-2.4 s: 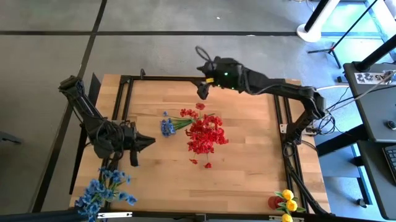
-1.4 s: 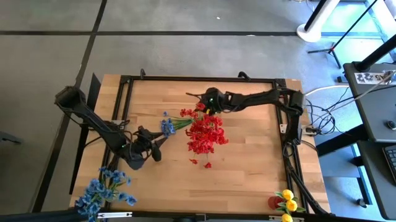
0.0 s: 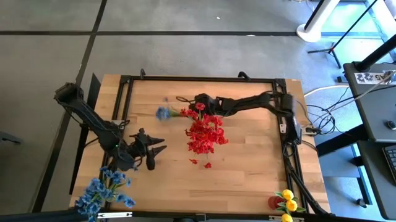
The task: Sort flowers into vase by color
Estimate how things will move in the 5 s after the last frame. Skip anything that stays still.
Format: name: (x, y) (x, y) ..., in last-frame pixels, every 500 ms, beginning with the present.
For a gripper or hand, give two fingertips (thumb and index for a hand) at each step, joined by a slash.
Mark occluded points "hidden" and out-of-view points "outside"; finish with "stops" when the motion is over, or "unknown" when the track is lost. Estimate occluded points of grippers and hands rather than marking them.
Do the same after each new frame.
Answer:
blue flower bunch: (170, 112) (162, 92) (165, 92) (165, 102) (161, 110) (160, 115) (158, 115) (154, 113) (149, 106) (133, 132) (117, 158)
passerby's hand: outside outside outside outside outside outside outside outside (76, 52)/(73, 55) (141, 50)/(137, 54) (206, 49)/(202, 53)
robot's left gripper: (165, 141)/(167, 146) (163, 131)/(166, 139) (167, 119)/(169, 129) (168, 114)/(168, 126) (168, 121)/(168, 133) (167, 121)/(167, 133) (175, 113)/(175, 126) (177, 109)/(178, 120) (172, 113)/(172, 114) (120, 130)/(120, 130) (116, 182)/(116, 183)
robot's right gripper: (187, 118)/(187, 117) (180, 102)/(180, 101) (179, 99)/(179, 98) (179, 112)/(179, 111) (177, 121)/(177, 120) (177, 121)/(177, 120) (175, 119)/(175, 118) (175, 121)/(175, 120) (174, 122)/(175, 106) (187, 138)/(187, 112) (184, 150)/(187, 129)

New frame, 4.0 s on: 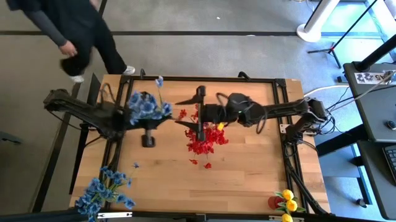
blue flower bunch: (149, 106) (133, 132) (117, 158) (105, 178) (102, 166) (113, 161) (118, 166) (120, 172) (106, 184) (101, 195) (103, 192)
blue flower bunch: (102, 194) (101, 197) (100, 200) (99, 202) (99, 199) (99, 197) (97, 199) (95, 202) stops
passerby's hand: (76, 52)/(73, 55) (141, 50)/(137, 54) (206, 49)/(202, 53) (270, 52)/(265, 56) (351, 55)/(346, 59) outside outside outside outside outside outside
robot's left gripper: (172, 113)/(172, 114) (120, 130)/(120, 130) (116, 182)/(116, 183) (109, 192)/(108, 193) (111, 182)/(111, 182) (115, 177)/(114, 177) (116, 185)/(115, 185) (117, 187)/(117, 188) (110, 197)/(109, 197) (107, 203)/(106, 203) (114, 200)/(113, 200)
robot's right gripper: (174, 122)/(175, 106) (187, 138)/(187, 112) (184, 150)/(187, 129) (184, 150)/(187, 130) (184, 151)/(187, 130) (184, 149)/(188, 129) stops

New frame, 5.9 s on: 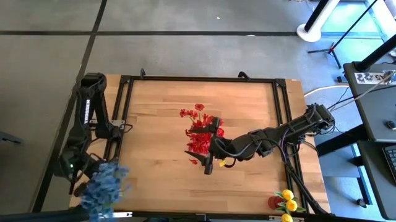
robot's left gripper: (117, 188)/(112, 194) (112, 181)/(106, 185) (106, 183)/(99, 187) (123, 164)/(118, 170) (141, 138)/(140, 145) (154, 118)/(155, 123) (164, 104)/(166, 108) (160, 109)/(160, 114) (159, 106)/(160, 111) (158, 112)/(159, 117) (156, 118)/(156, 124)
robot's right gripper: (185, 150)/(189, 131) (186, 152)/(189, 133) (186, 152)/(189, 133) (186, 152)/(189, 133) (186, 153)/(188, 134) (180, 145)/(183, 127) (186, 122)/(190, 104) (234, 109)/(239, 94) (236, 121)/(241, 108) (244, 116)/(248, 105) (247, 118)/(251, 107)

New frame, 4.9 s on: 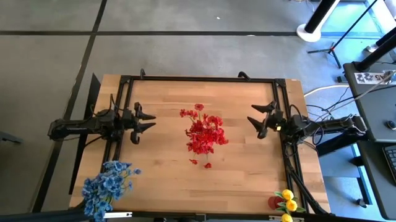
robot's left gripper: (156, 118)/(156, 123) (155, 121)/(155, 127) (156, 127)/(155, 132) stops
robot's right gripper: (247, 118)/(251, 106) (246, 120)/(247, 118) (246, 120)/(246, 119) (245, 125)/(245, 125) (251, 120)/(251, 120) stops

